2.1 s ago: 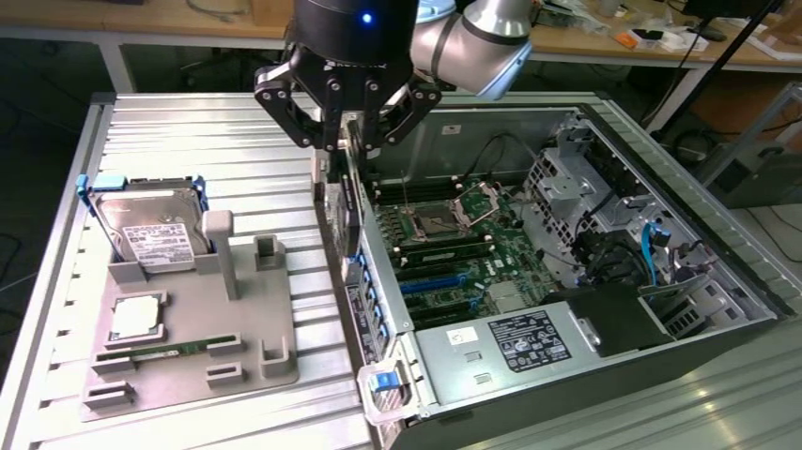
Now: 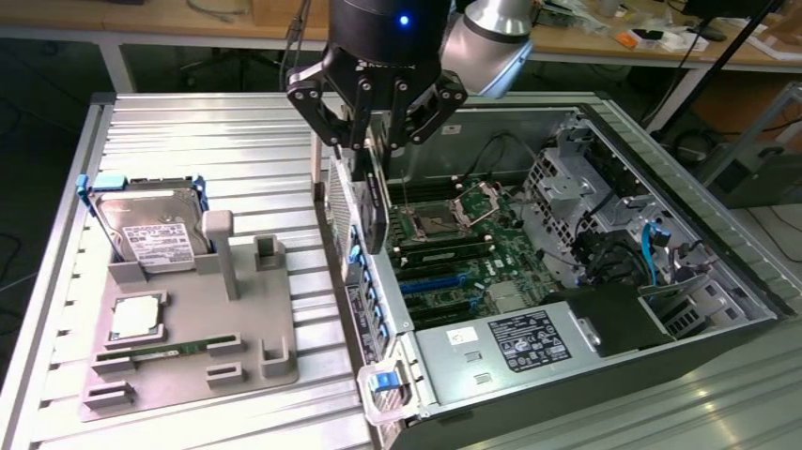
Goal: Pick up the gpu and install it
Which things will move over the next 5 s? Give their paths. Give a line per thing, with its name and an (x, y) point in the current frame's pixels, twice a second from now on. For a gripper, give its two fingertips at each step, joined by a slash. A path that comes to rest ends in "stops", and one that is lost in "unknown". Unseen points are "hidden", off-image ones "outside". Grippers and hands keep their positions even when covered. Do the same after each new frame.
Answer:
graphics card: (375, 195) (383, 194) (391, 193) (401, 192) (411, 191) (420, 190) (428, 188) (436, 187) (445, 186) (453, 185) (461, 184)
gripper: (378, 172)/(359, 173) (385, 172)/(366, 173) (392, 171)/(373, 172) (401, 171)/(383, 171) (411, 170)/(392, 171) (420, 170)/(402, 170) (428, 169)/(411, 170) (435, 168)/(417, 169) (444, 168)/(426, 169) (454, 167)/(436, 168) (462, 167)/(445, 167)

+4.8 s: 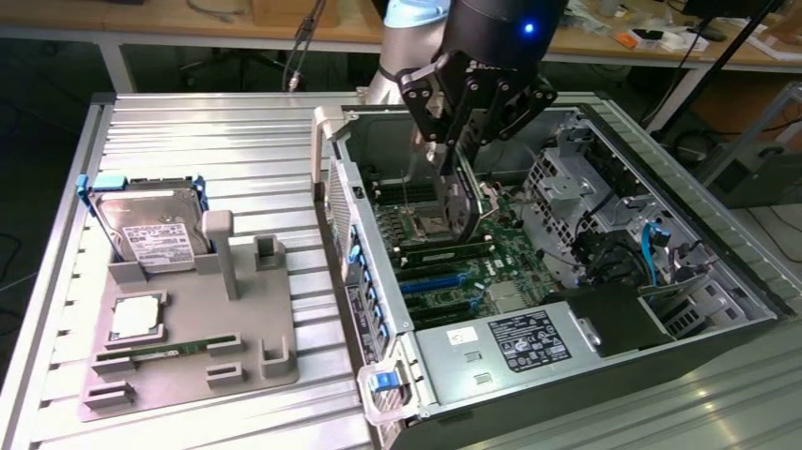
graphics card: (457, 185) (465, 183) (472, 183) (479, 182) (485, 181) (495, 180) (502, 178) (509, 177) (515, 177) (522, 176) (530, 175)
gripper: (458, 167)/(441, 167) (466, 166)/(450, 167) (473, 166)/(457, 166) (480, 165)/(464, 166) (488, 165)/(471, 165) (497, 164)/(481, 165) (506, 164)/(490, 164) (513, 163)/(497, 164) (518, 163)/(503, 163) (526, 162)/(510, 163) (532, 162)/(517, 162)

